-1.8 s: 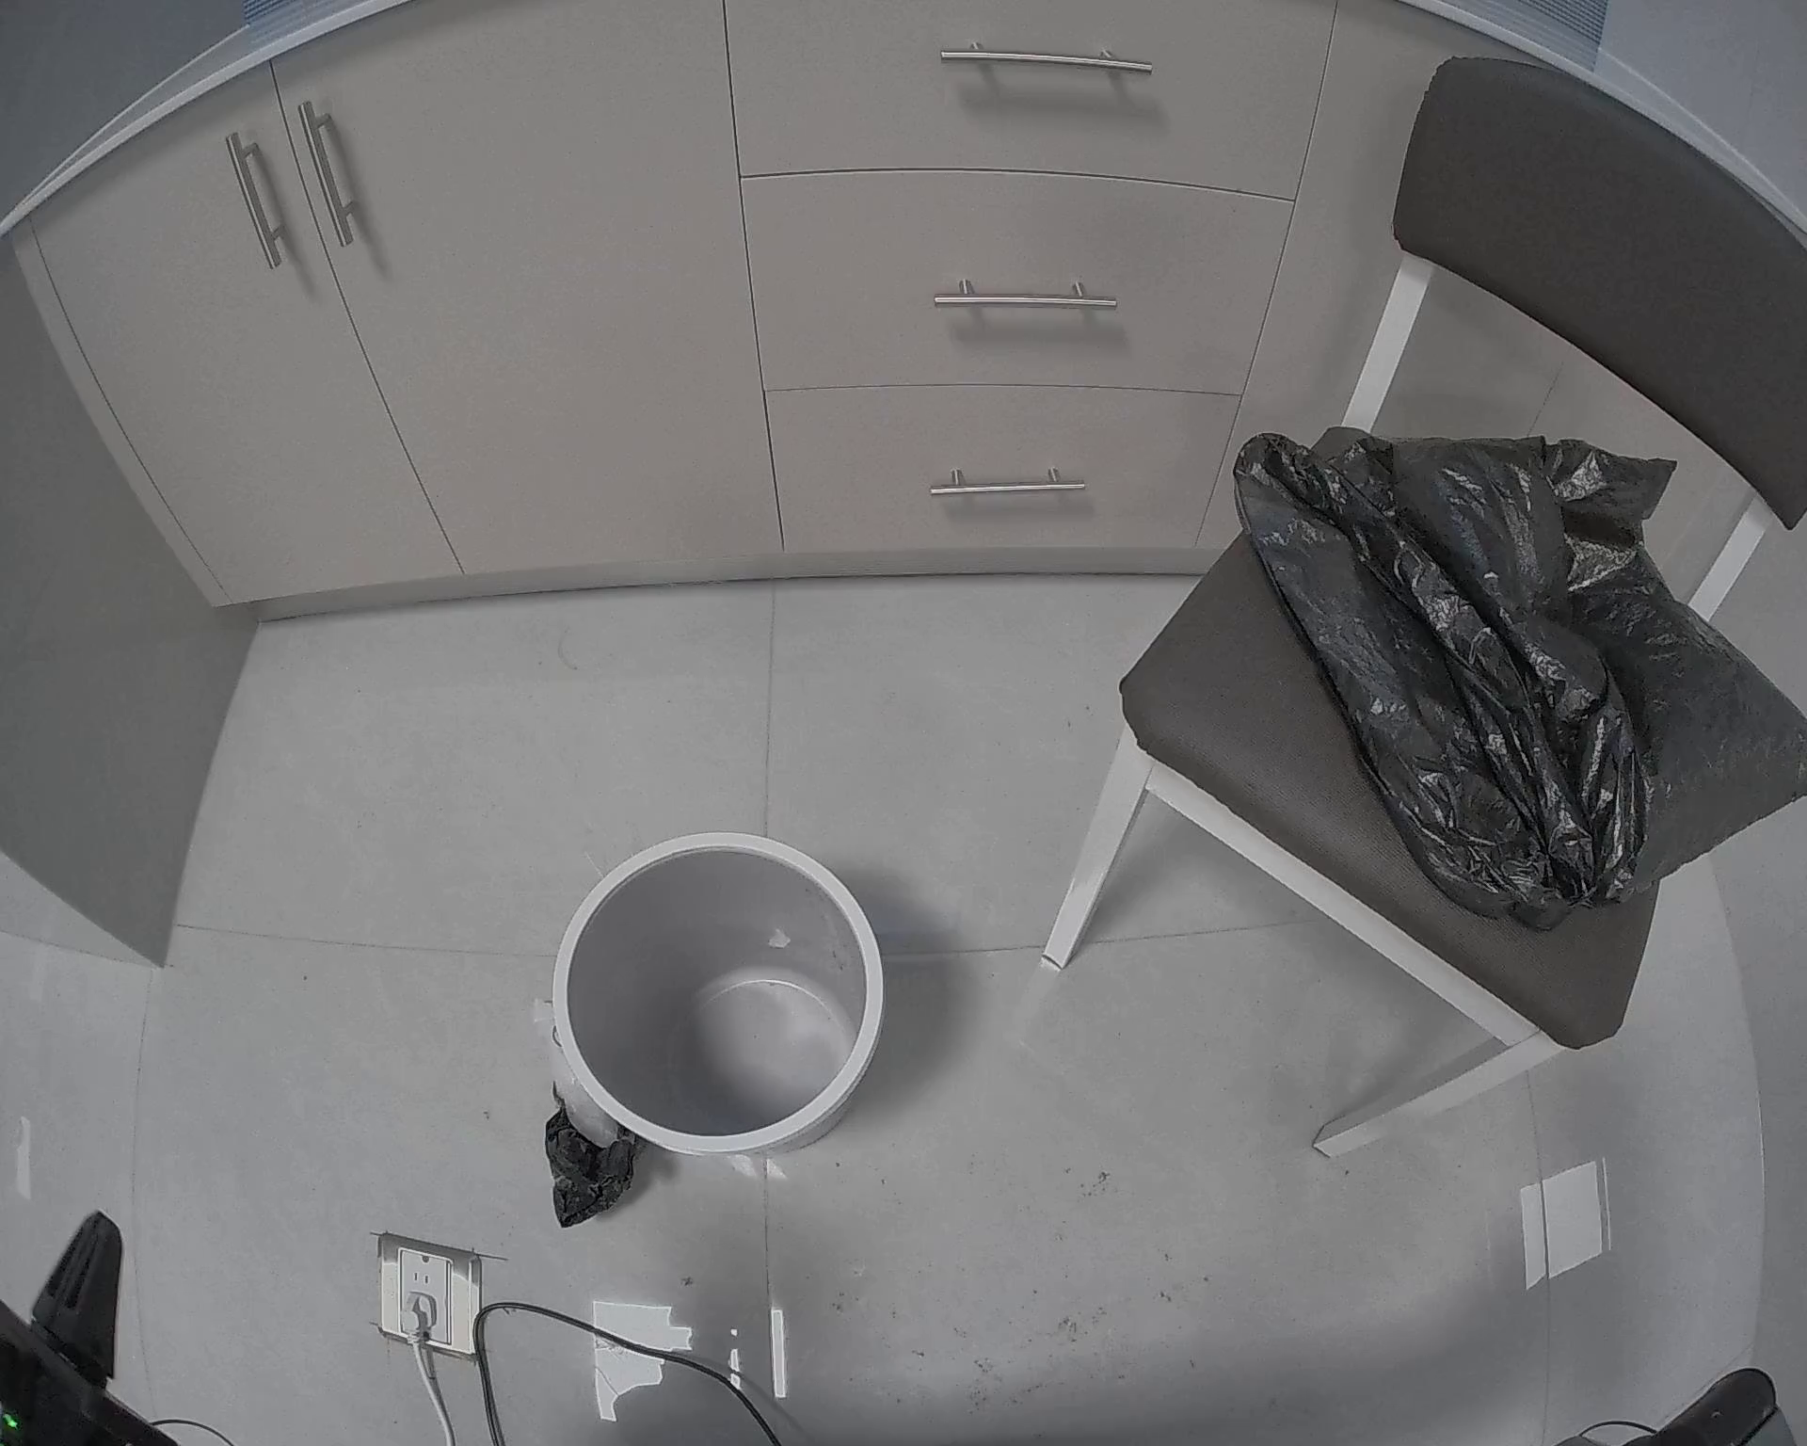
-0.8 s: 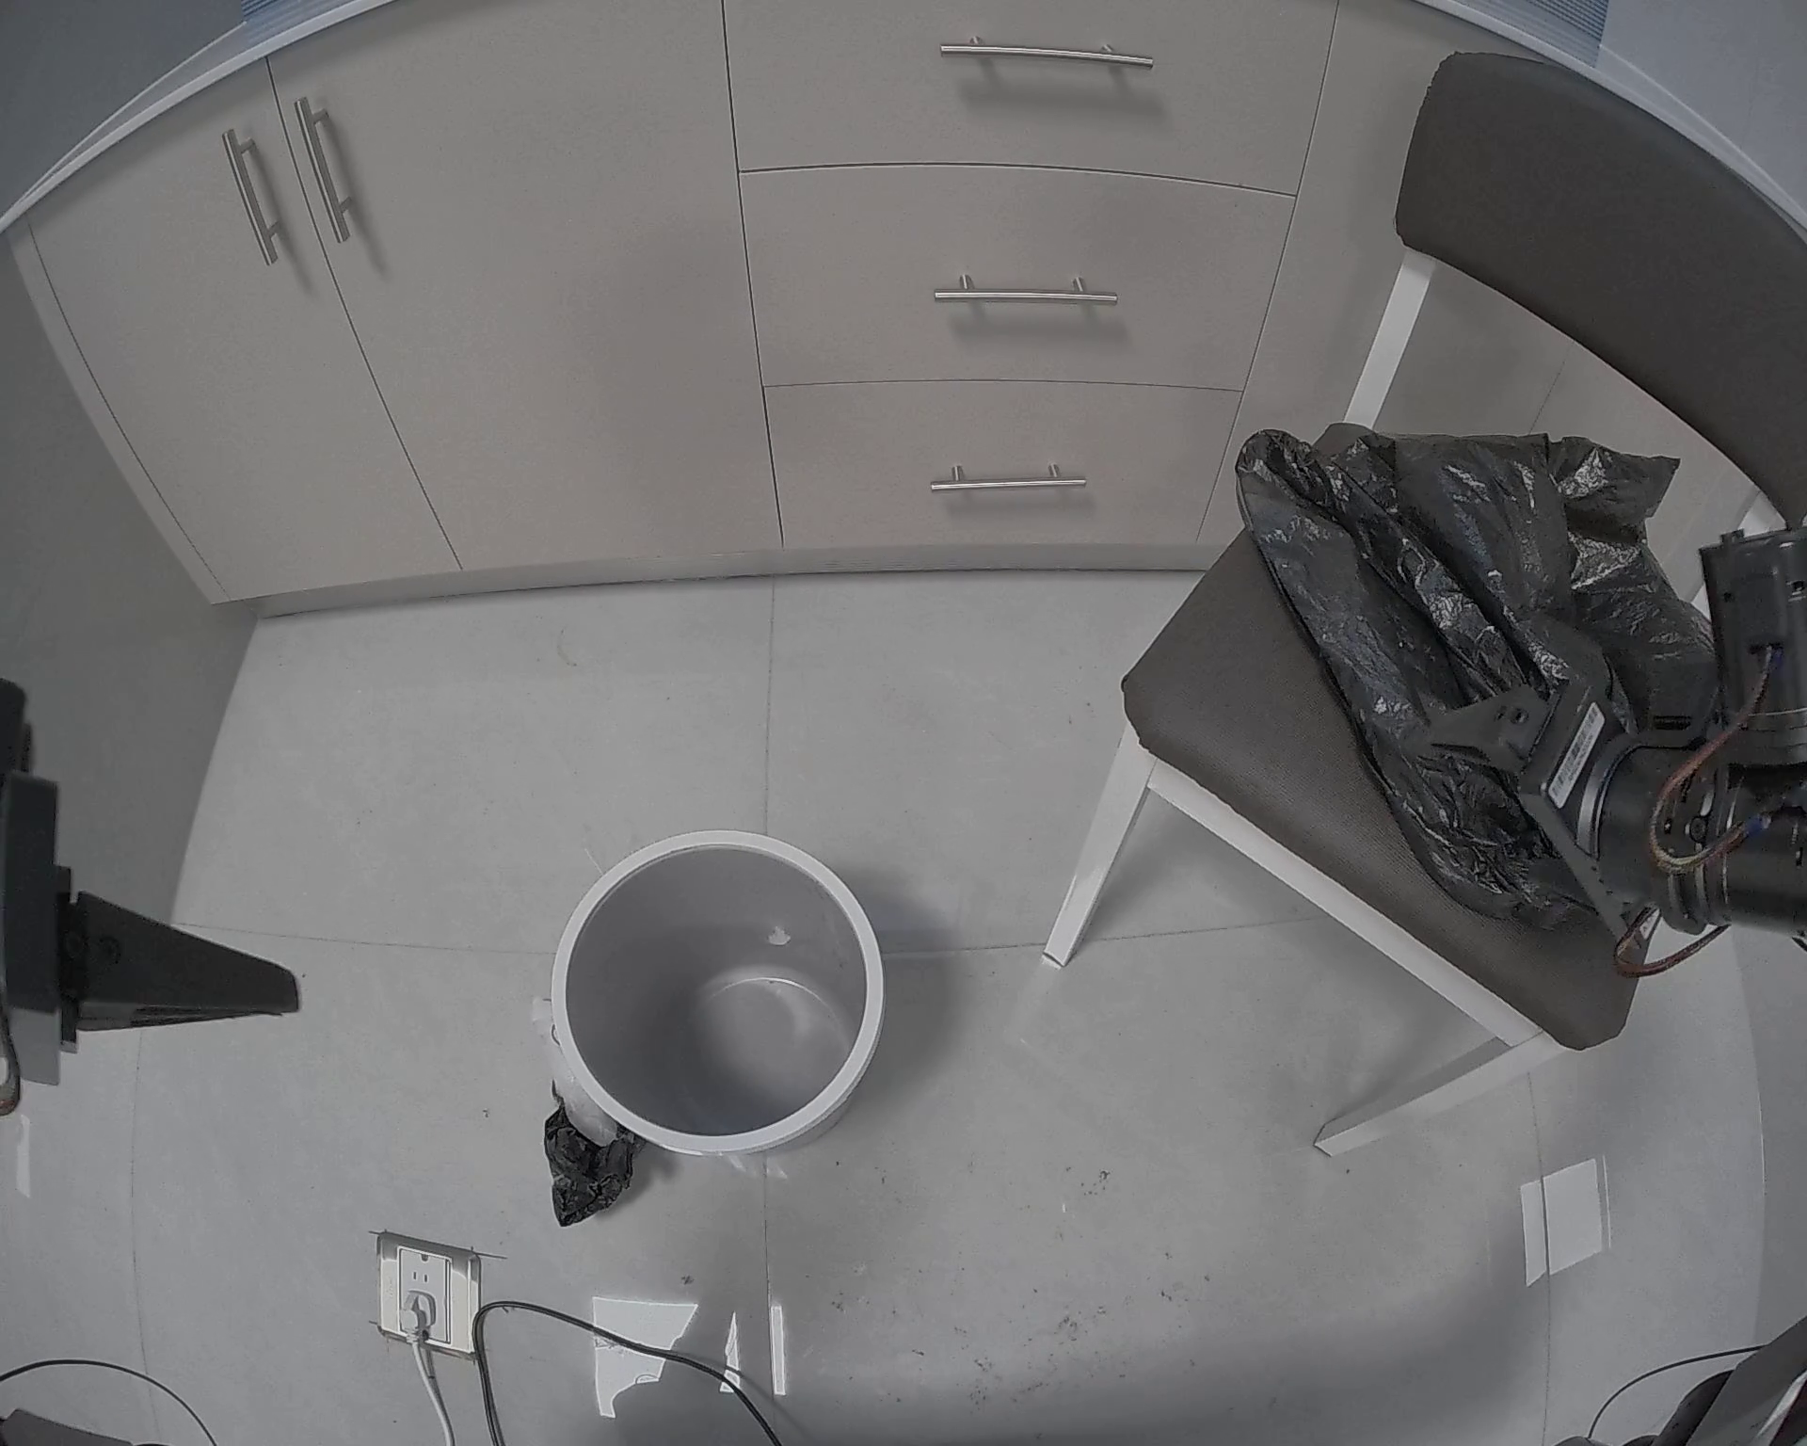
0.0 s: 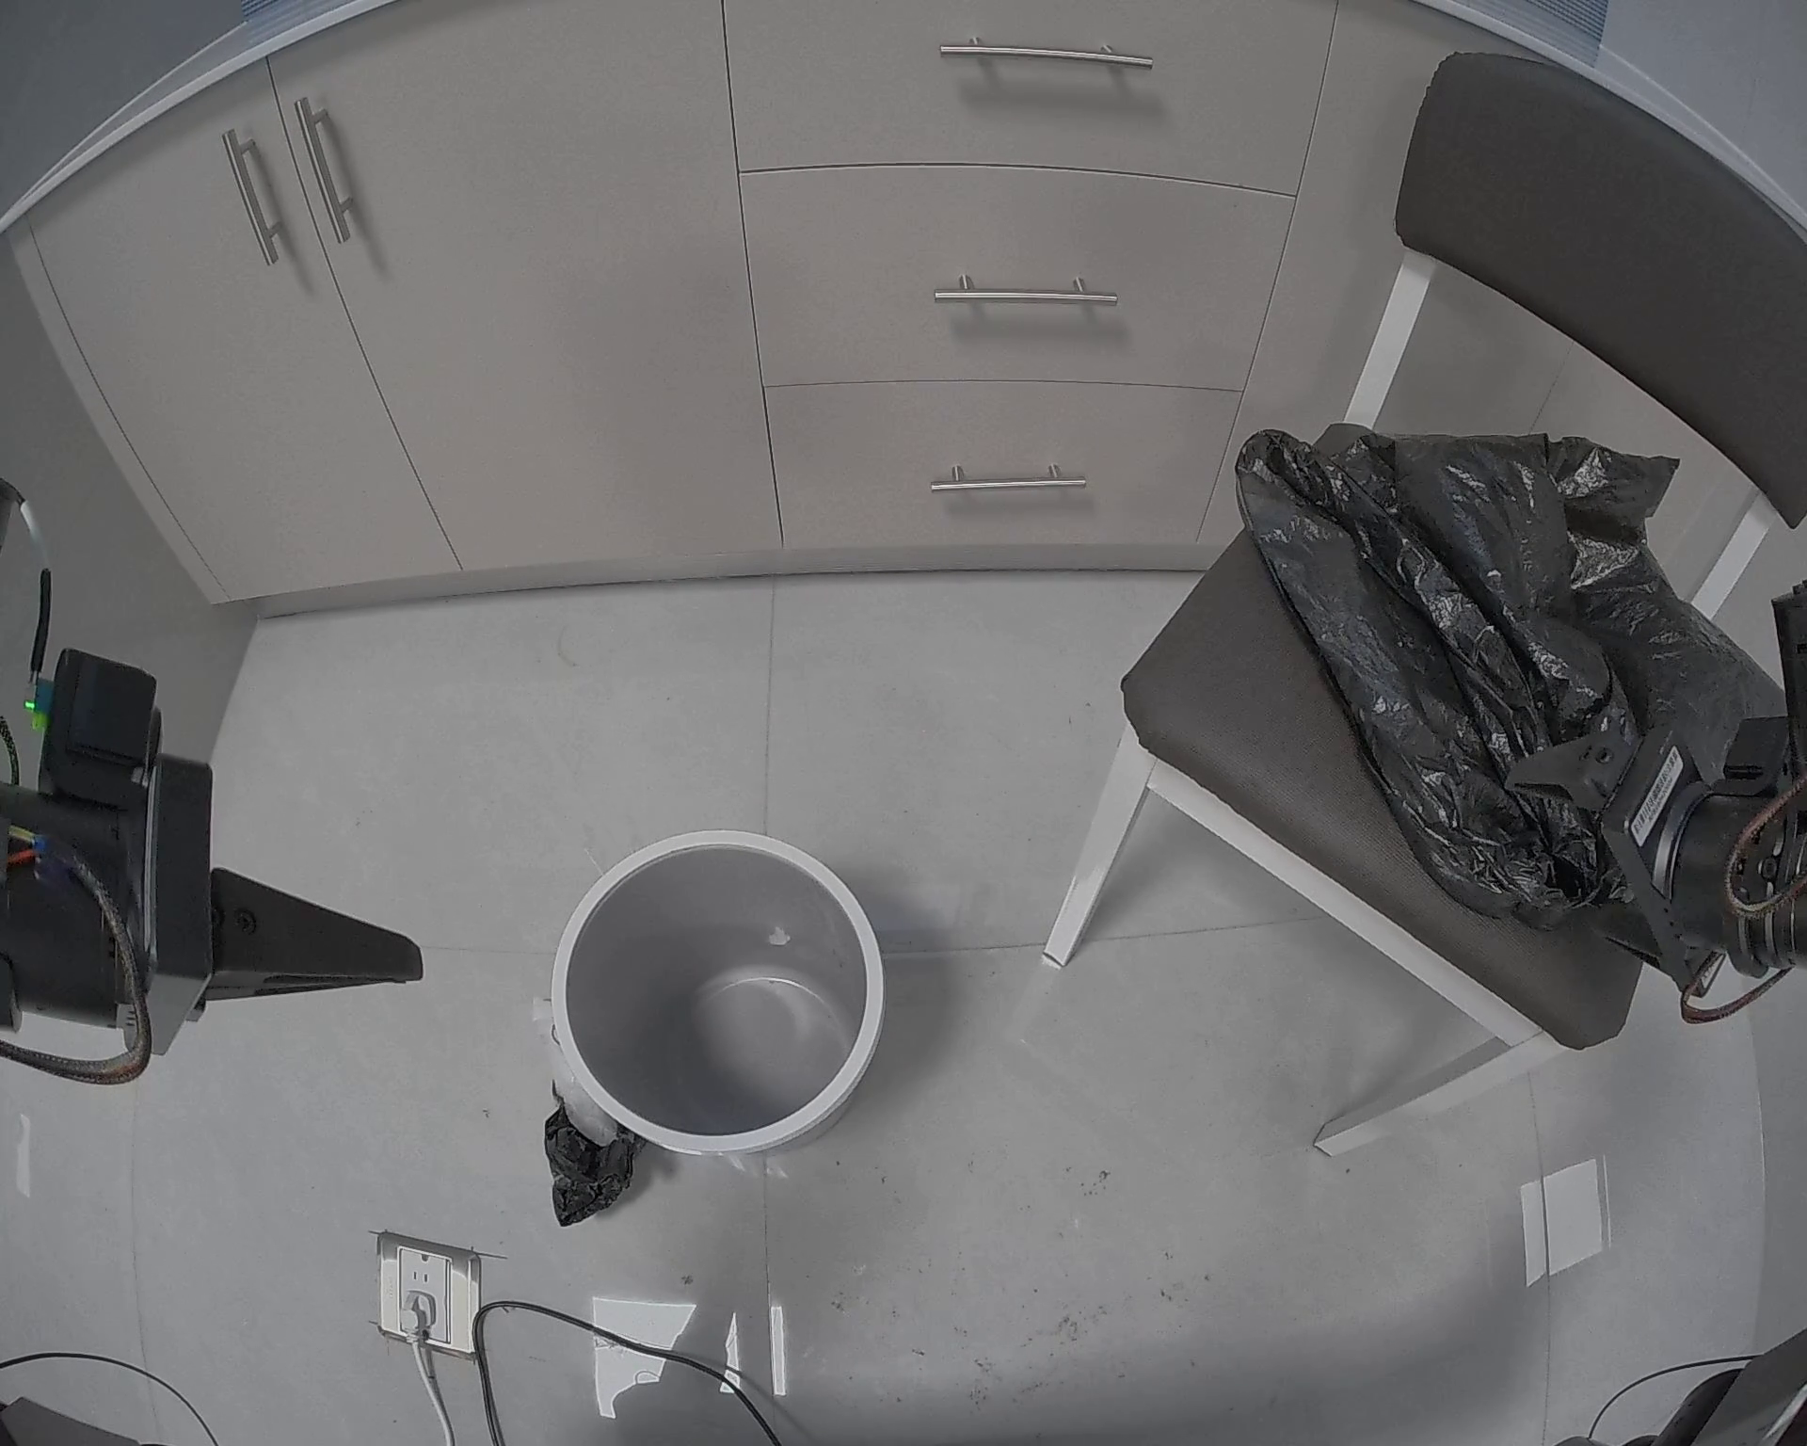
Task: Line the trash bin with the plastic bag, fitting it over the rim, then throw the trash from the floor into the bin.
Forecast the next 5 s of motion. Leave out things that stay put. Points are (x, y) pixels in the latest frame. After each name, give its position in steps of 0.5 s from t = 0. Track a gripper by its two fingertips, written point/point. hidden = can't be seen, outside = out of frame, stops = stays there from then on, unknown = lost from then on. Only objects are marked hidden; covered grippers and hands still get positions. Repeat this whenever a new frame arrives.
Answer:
black plastic bag: (1513, 652) (1510, 664) (1510, 661) (1510, 661) (1508, 661) (1508, 661) (1499, 648) (1474, 602) (1447, 543) (1400, 559) (1356, 635)
robot's left gripper: (405, 958)/(409, 955) (431, 958)/(436, 954) (436, 959)/(441, 956) (446, 955)/(451, 952) (464, 965)/(470, 962) (473, 971)/(478, 968) (475, 974)/(481, 971) (476, 980)/(481, 976) (472, 981)/(477, 978) (497, 906)/(502, 903) (554, 912)/(556, 906)
robot's right gripper: (1521, 771)/(1603, 908) (1492, 781)/(1571, 908) (1540, 755)/(1618, 889) (1538, 792)/(1617, 919) (1512, 799)/(1593, 920) (1507, 782)/(1586, 901) (1527, 825)/(1552, 863) (1523, 784)/(1526, 790) (1462, 588)/(1463, 594) (1421, 634)/(1421, 637) (1403, 562)/(1402, 566)

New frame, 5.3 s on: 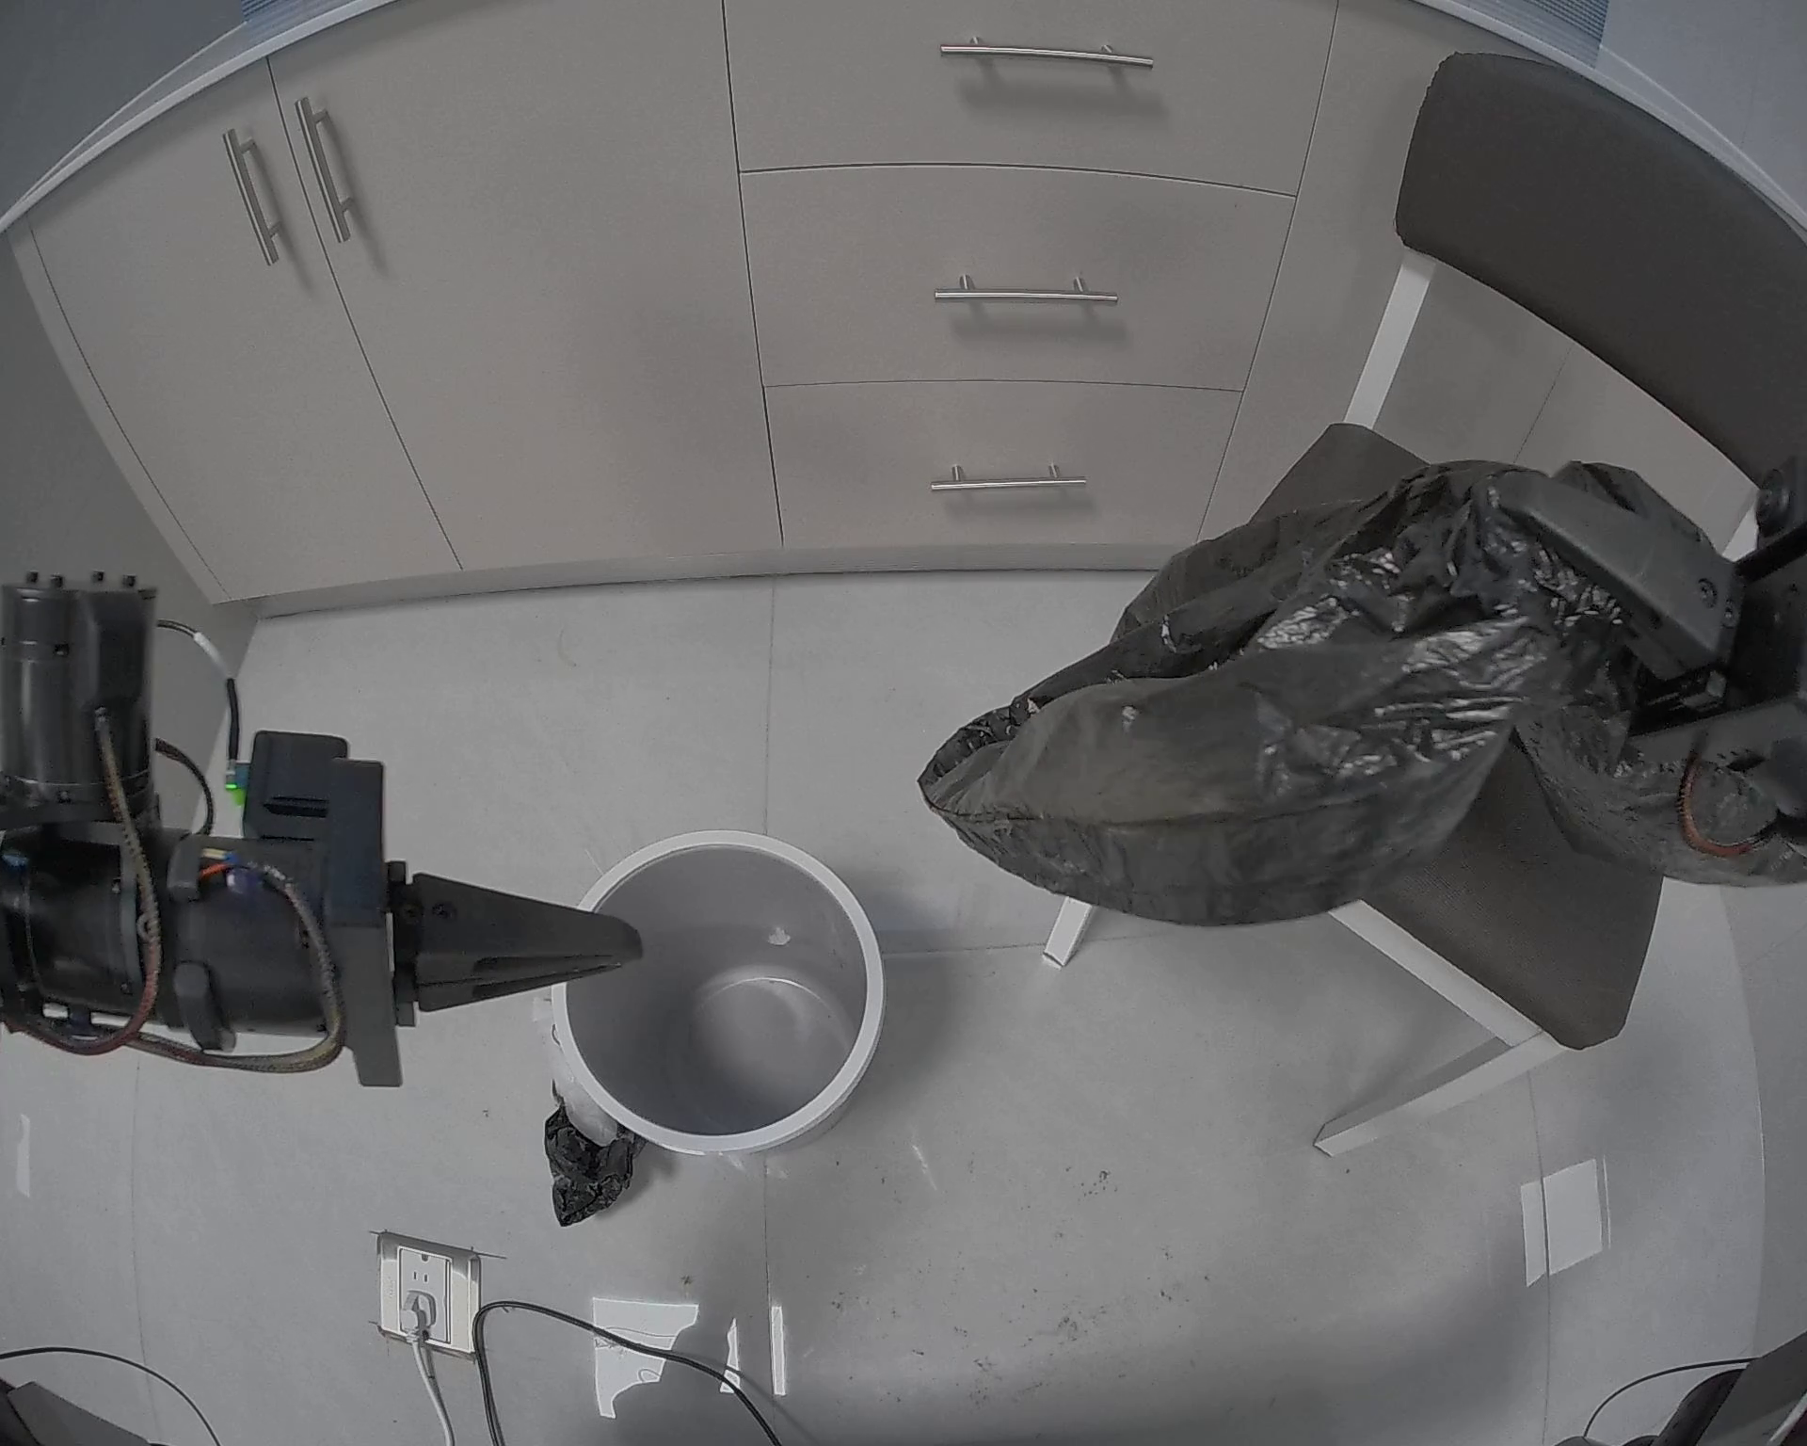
black plastic bag: (1366, 698) (1439, 768) (1473, 792) (1475, 791) (1466, 791) (1447, 798) (1415, 815) (1242, 790) (945, 766) (691, 762) (629, 859)
robot's left gripper: (627, 944)/(629, 937) (765, 779)/(767, 770) (817, 864)/(850, 714) (975, 875)/(1023, 724) (1037, 924)/(1092, 776) (1067, 898)/(1098, 809) (1082, 844)/(1085, 836) (873, 718)/(873, 708) (509, 676)/(504, 663) (307, 666)/(303, 655) (349, 749)/(347, 740)
robot's right gripper: (1523, 479)/(1518, 485) (1721, 462)/(1712, 468) outside/(1797, 440) outside outside outside outside (1629, 365)/(1623, 373) (1279, 320)/(1277, 331) (872, 448)/(878, 454) (720, 706)/(727, 709)

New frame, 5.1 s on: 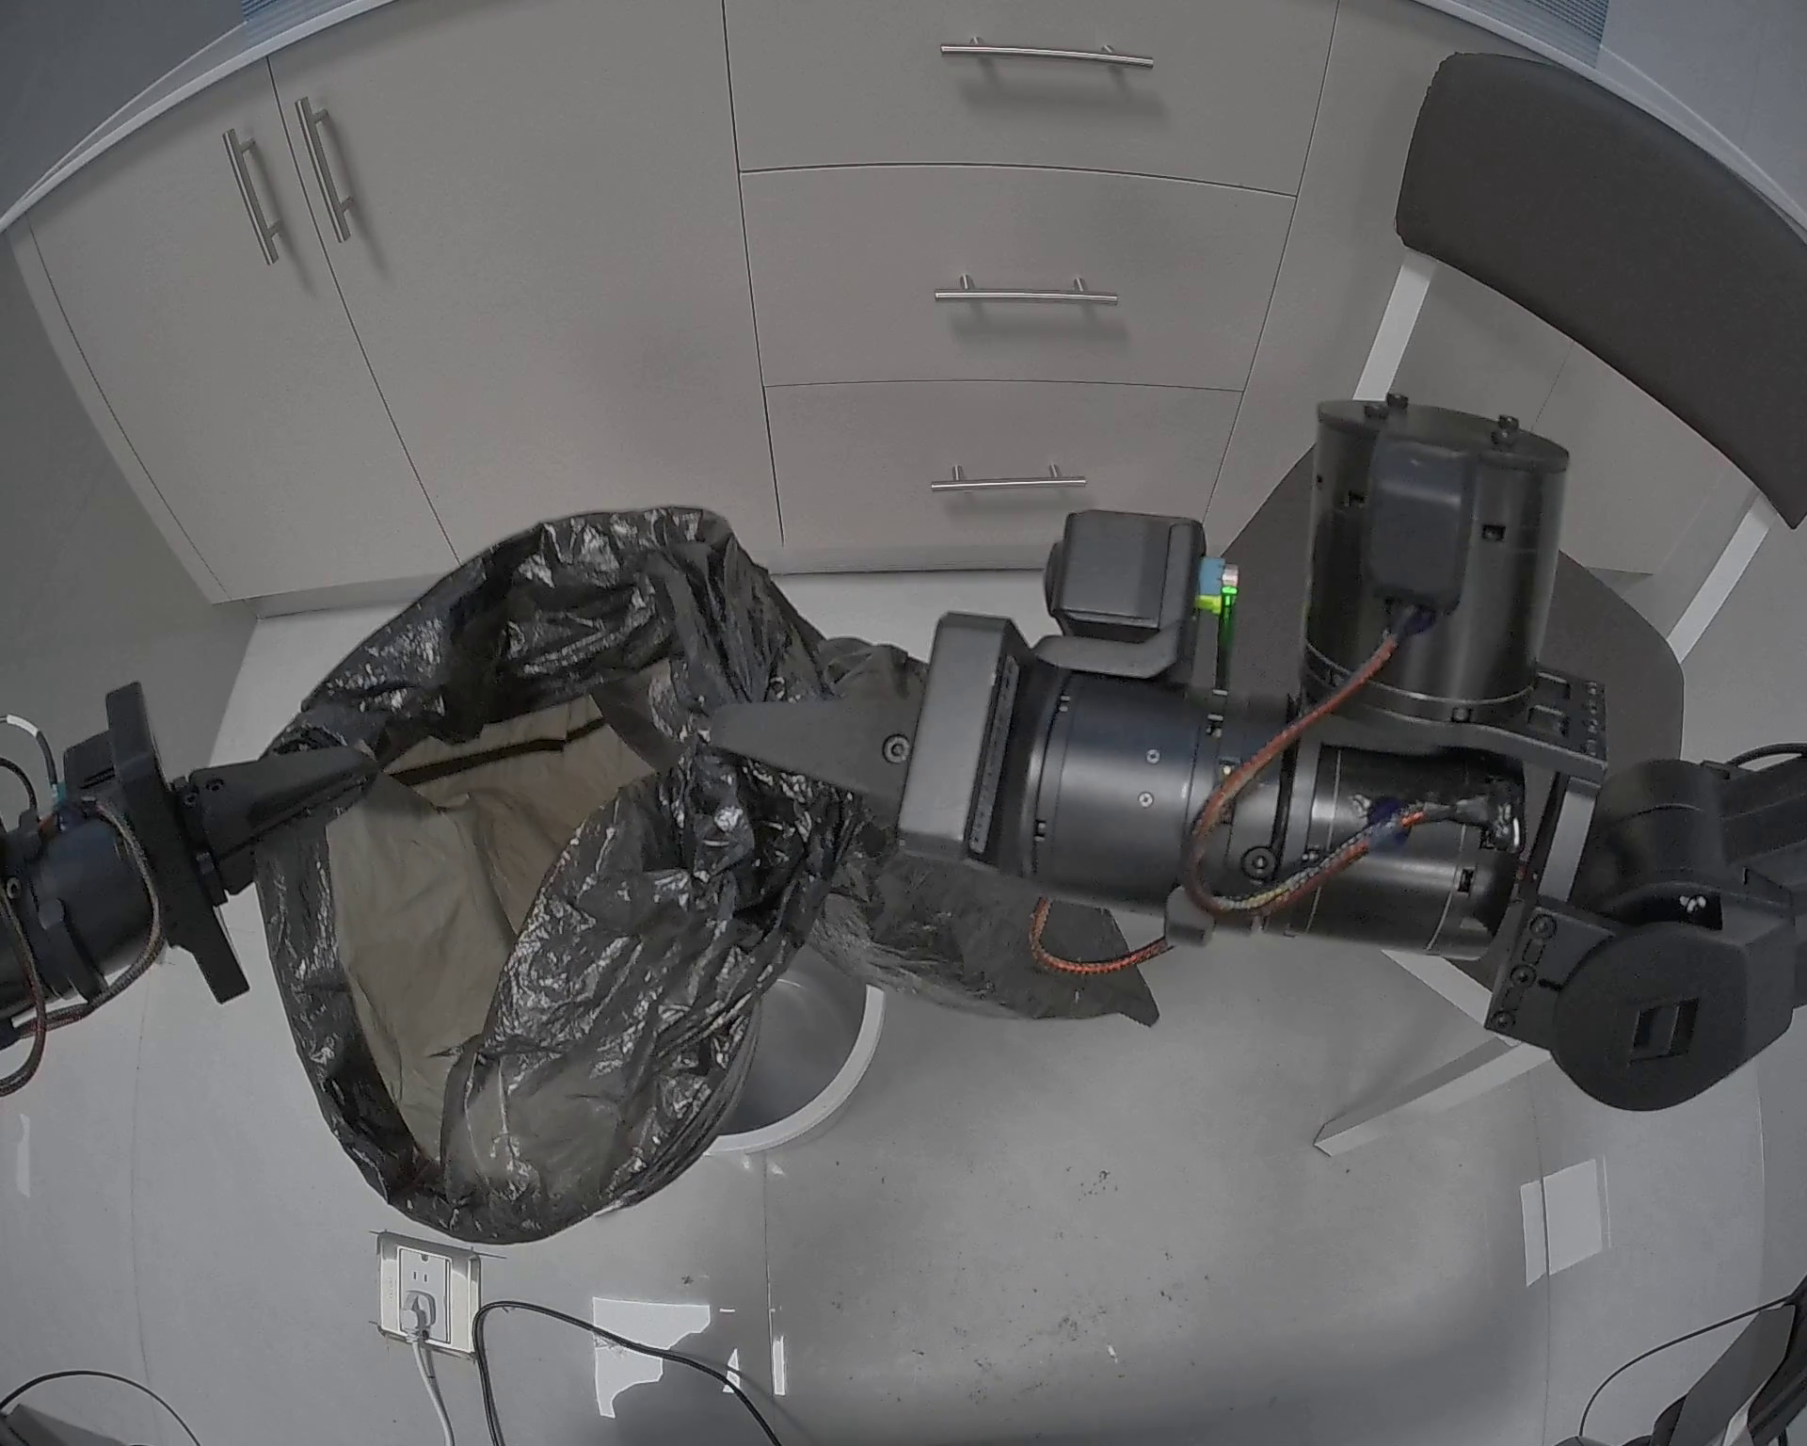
black plastic bag: (627, 876) (641, 956) (644, 980) (646, 976) (668, 965) (697, 957) (693, 955) (705, 957) (709, 963) (722, 969) (726, 975)
robot's left gripper: (364, 771)/(361, 762) (401, 853)/(401, 845) (420, 880)/(420, 873) (438, 876)/(439, 869) (493, 867)/(495, 861) (527, 879)/(529, 875) (497, 893)/(500, 890) (522, 908)/(527, 906) (533, 917)/(537, 915) (491, 945)/(579, 900) (460, 896)/(547, 841)
robot's right gripper: (716, 719)/(723, 723) (690, 814)/(697, 818) (655, 864)/(662, 868) (629, 877)/(636, 880) (682, 858)/(688, 862) (728, 863)/(734, 866) (729, 870)/(736, 872) (747, 881)/(754, 882) (745, 895)/(752, 896) (740, 897)/(747, 897) (729, 896)/(736, 896)

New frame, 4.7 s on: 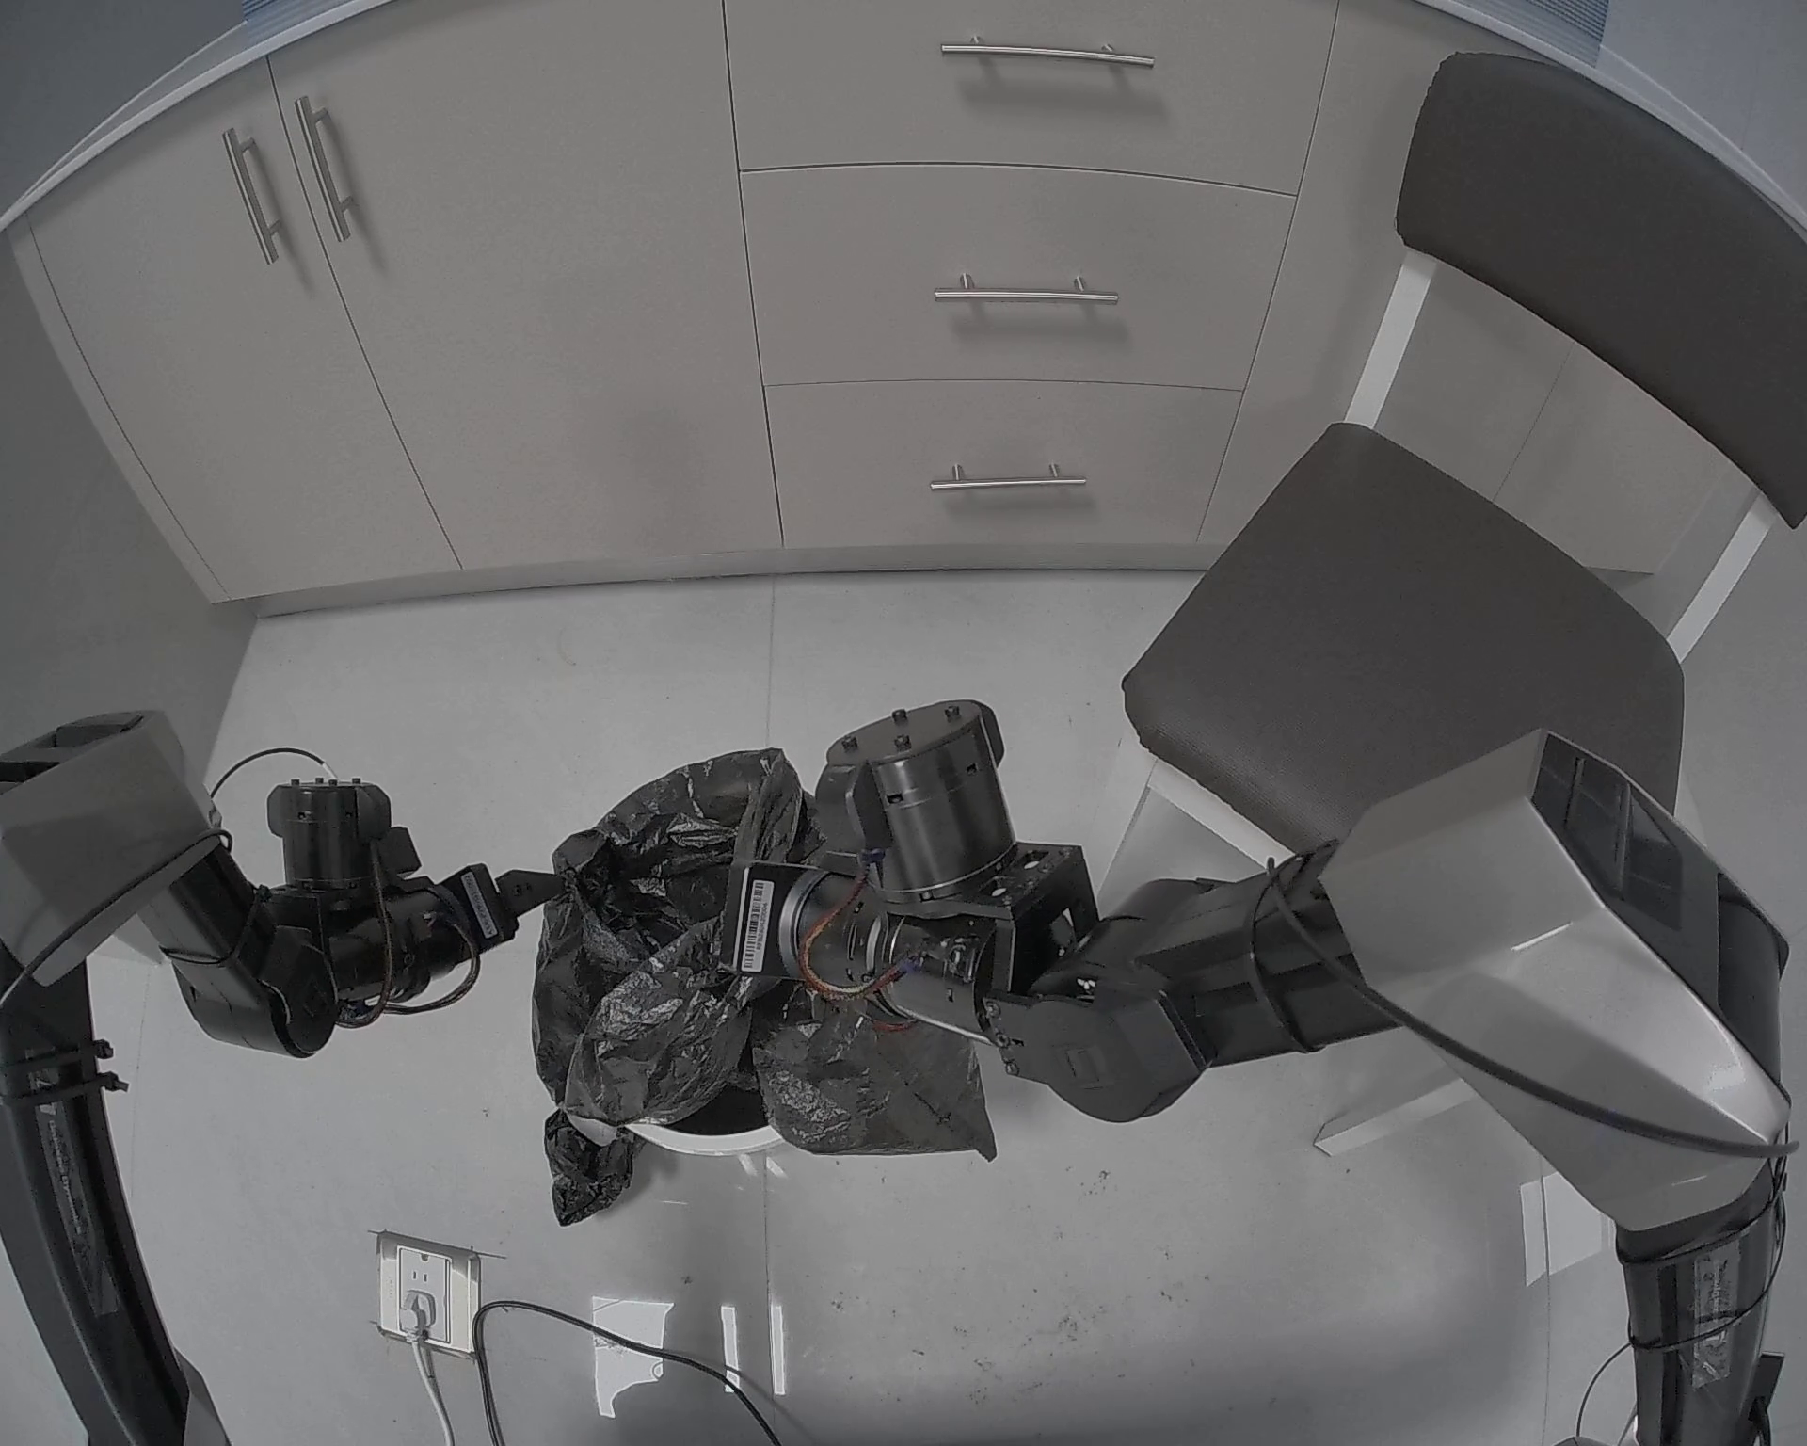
robot's left gripper: (470, 929)/(558, 881) (481, 885)/(572, 832) (588, 1002)/(697, 1077) (639, 989)/(749, 1084) (647, 948)/(764, 1031) (705, 998)/(710, 1000) (712, 958)/(716, 958) (641, 949)/(644, 948) (613, 946)/(616, 945) stops
robot's right gripper: (738, 889)/(744, 889) (720, 898)/(728, 899) (717, 894)/(724, 895) (717, 881)/(725, 882) (709, 873)/(717, 874) (709, 869)/(717, 870) (643, 863)/(794, 878) (711, 847)/(873, 867) (810, 954)/(966, 964) (818, 1000)/(972, 1008) (801, 1040)/(951, 1045)

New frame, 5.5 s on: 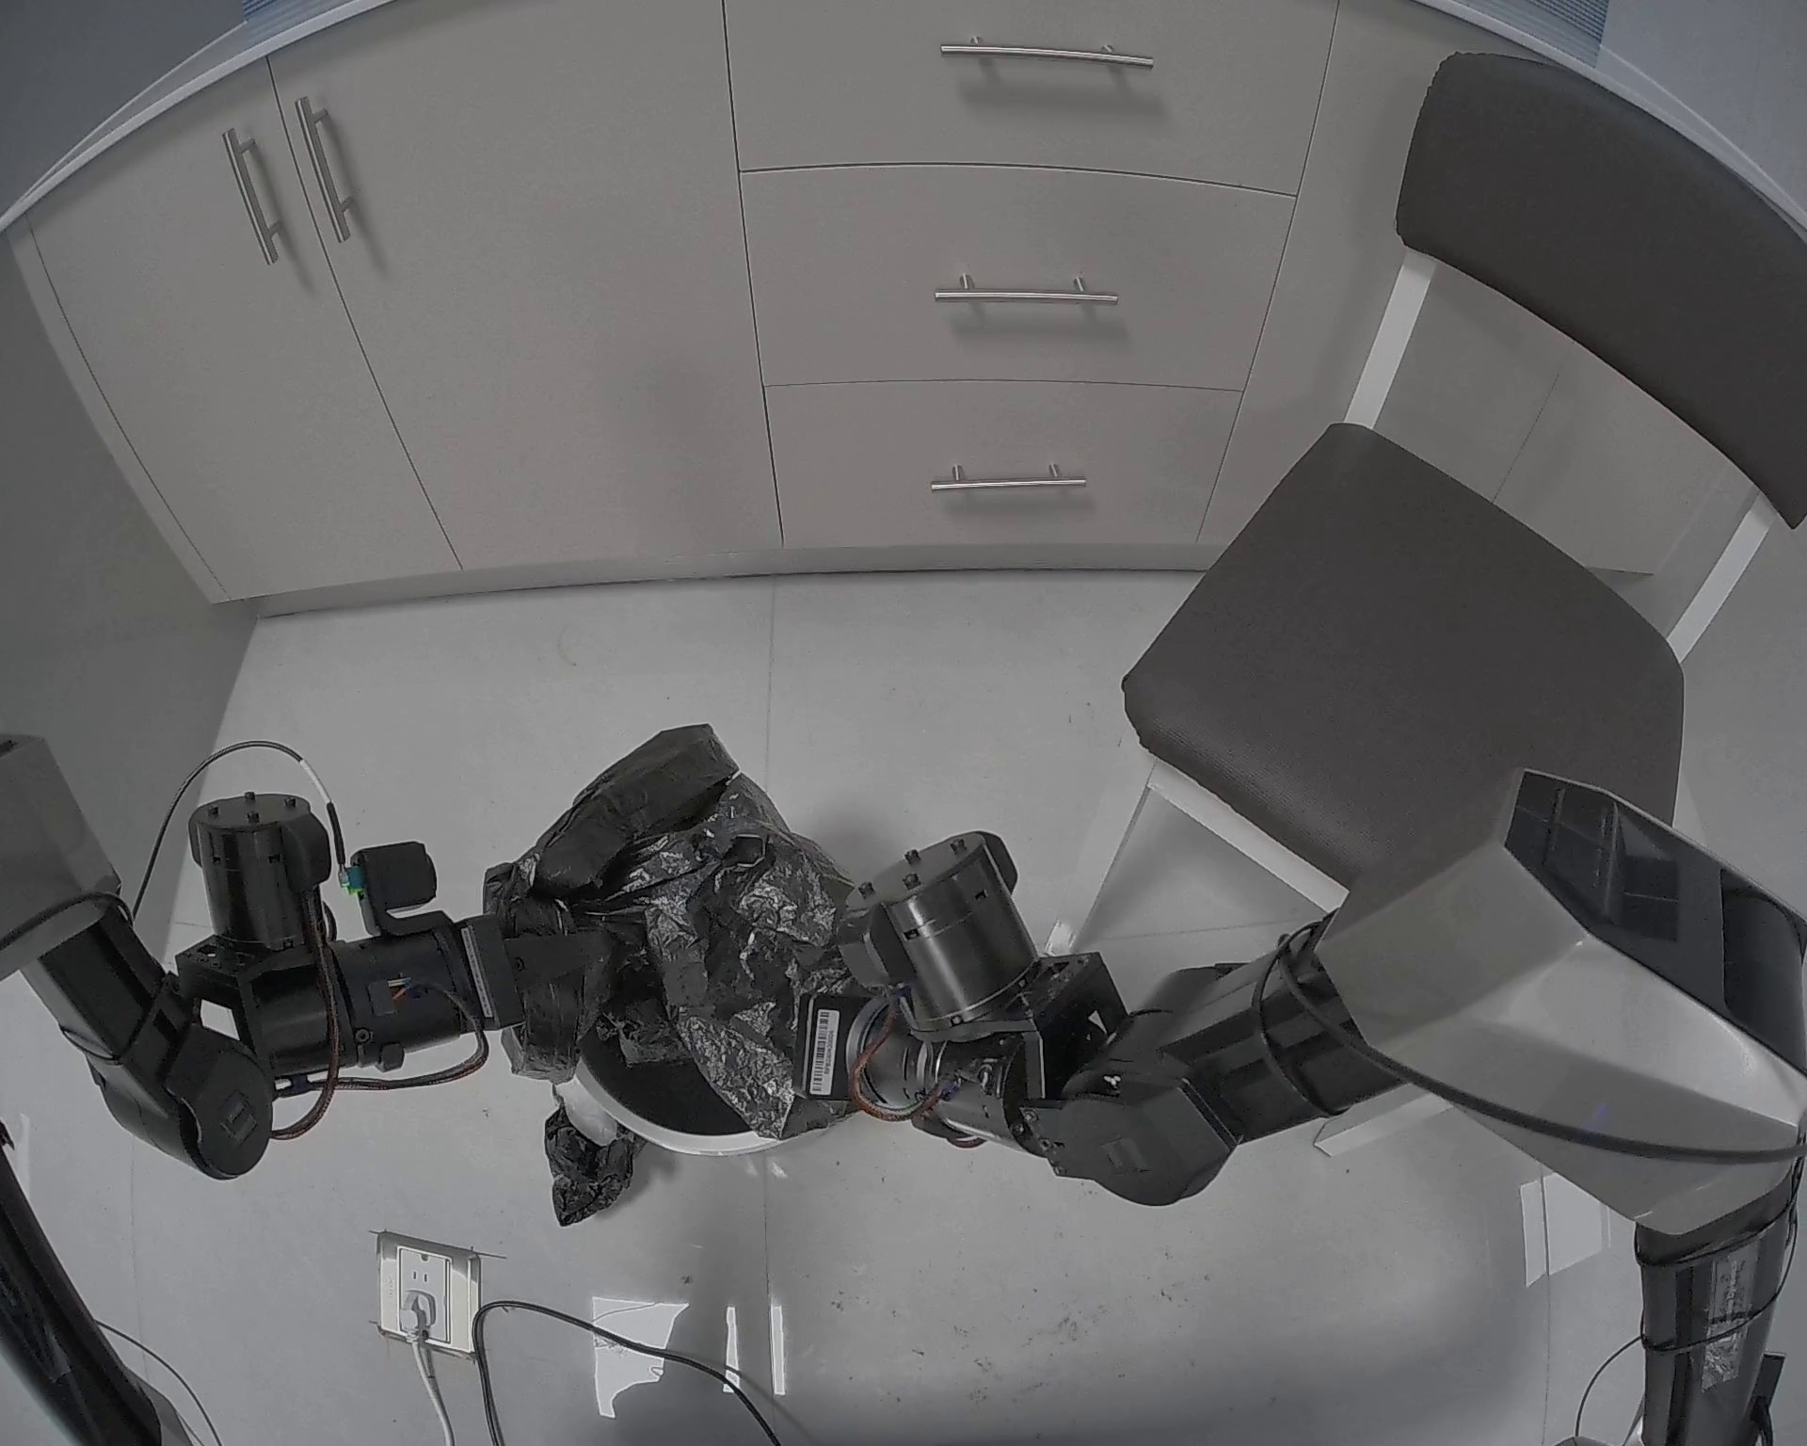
robot's left gripper: (601, 940)/(604, 939) (600, 932)/(603, 931) (608, 934)/(611, 933) (621, 966)/(624, 966) stops
robot's right gripper: (827, 1021)/(834, 1022) (749, 968)/(756, 969) (732, 1001)/(738, 1001) (759, 1065)/(765, 1065) (685, 1077)/(824, 1075) (638, 1020)/(792, 1021) (714, 918)/(869, 931) (770, 1005)/(911, 1010) (791, 1050)/(927, 1051) (747, 964)/(902, 981) (731, 973)/(888, 971)

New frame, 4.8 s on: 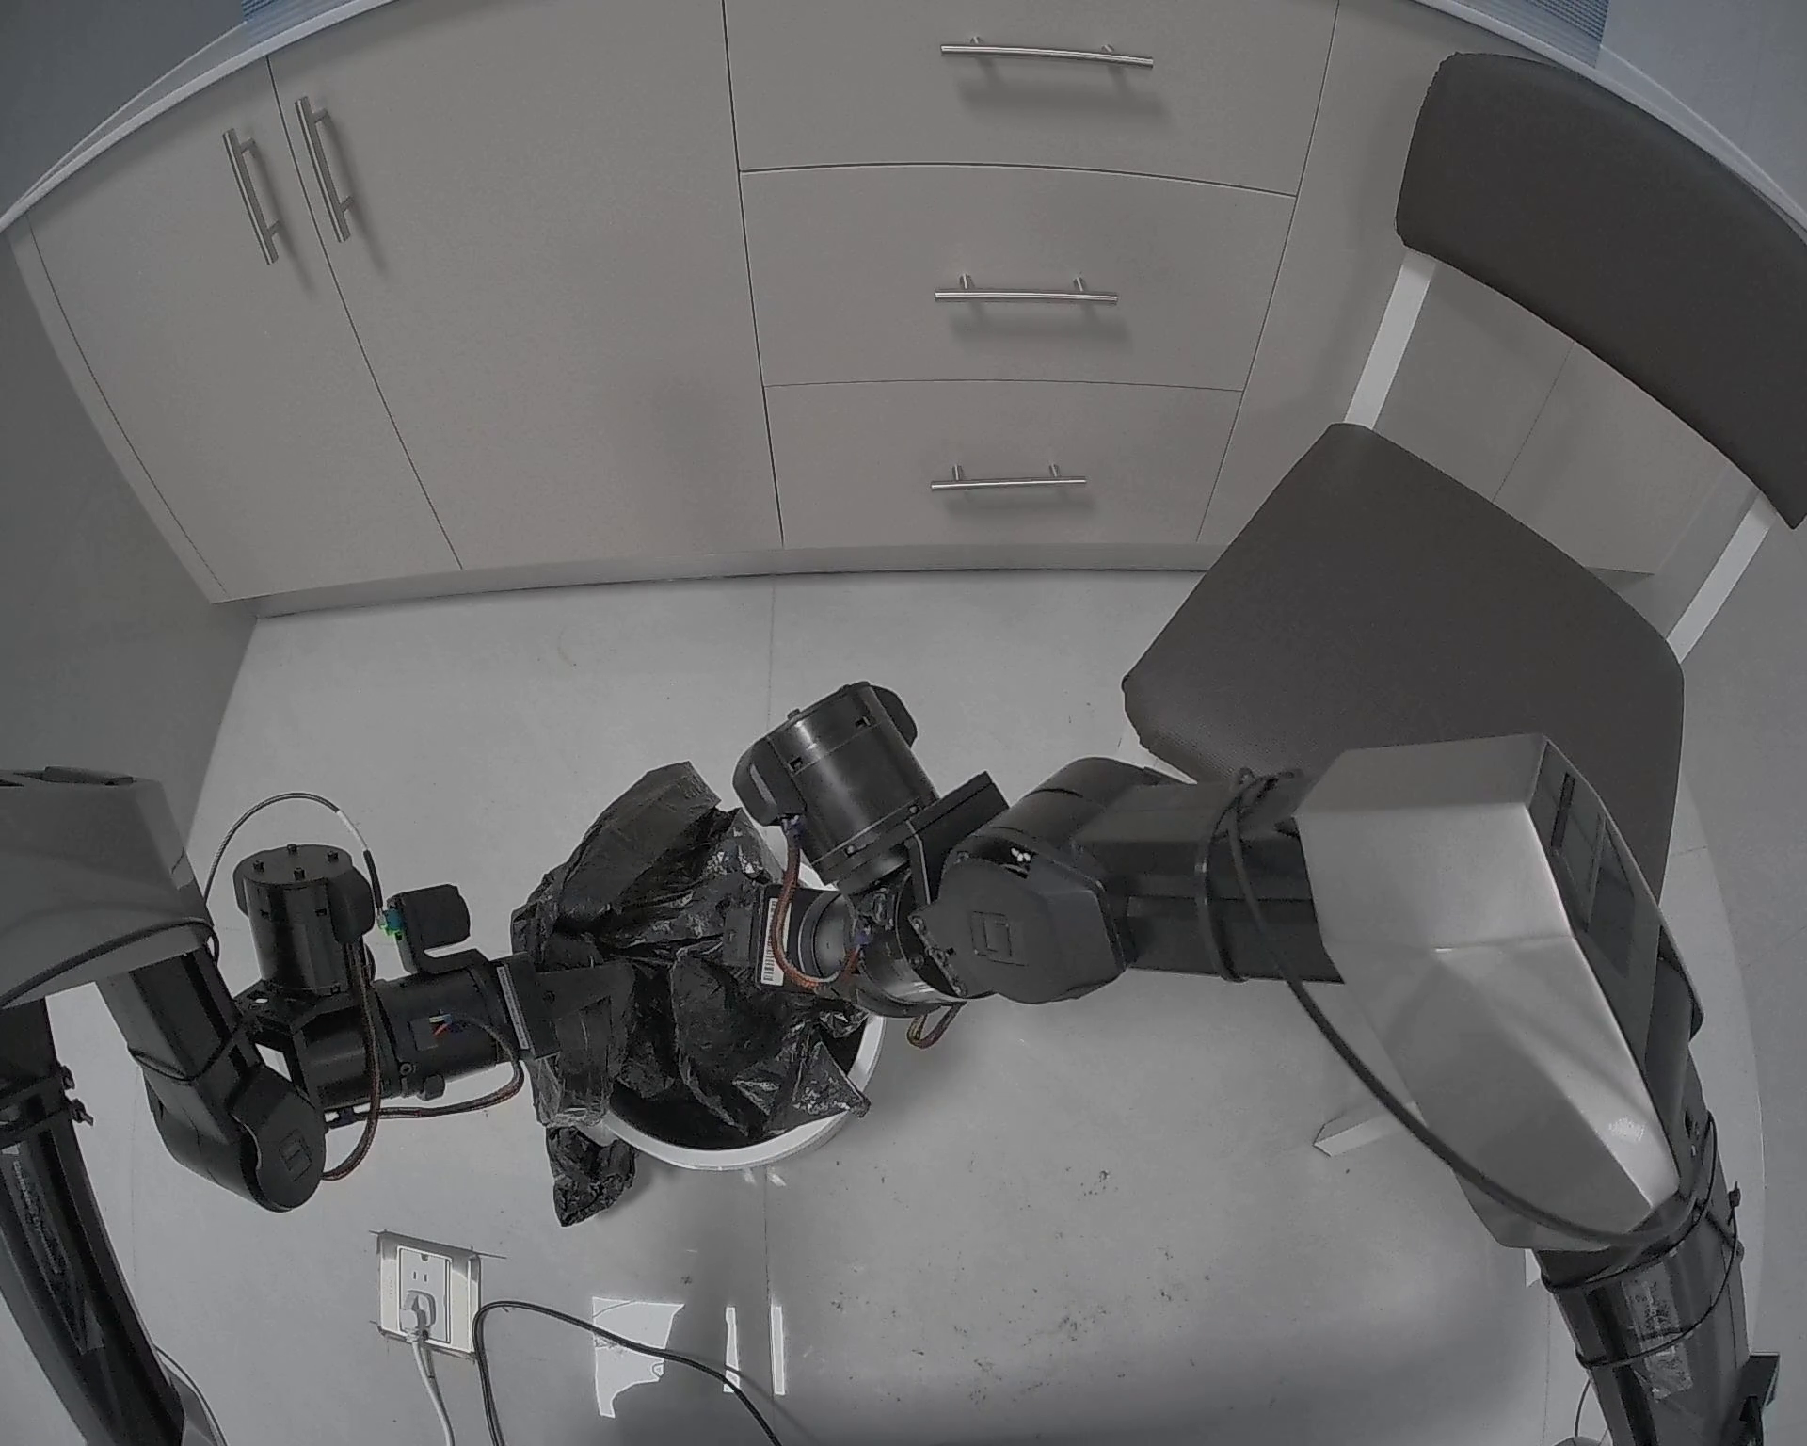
black plastic bag: (678, 966) (676, 966) (675, 966) (674, 967) (672, 968) (673, 970) (679, 974) (685, 975) (696, 984) (704, 997) (706, 997)
robot's left gripper: (625, 971)/(628, 970) (623, 974)/(626, 974) (618, 976)/(621, 975) (615, 972)/(618, 971) (618, 971)/(621, 971) (625, 978)/(628, 978) (691, 1045)/(694, 1046) (761, 1086)/(764, 1087) (819, 1097)/(823, 1099) (854, 1126)/(859, 1129) (858, 1114)/(863, 1116)
robot's right gripper: (735, 942)/(894, 960) (724, 1004)/(871, 964) (667, 918)/(814, 853) (677, 917)/(805, 831) (733, 945)/(852, 865) (751, 999)/(862, 921) (779, 998)/(888, 922) (847, 974)/(967, 903) (873, 864)/(1014, 834) (765, 918)/(915, 877) (786, 991)/(929, 946)

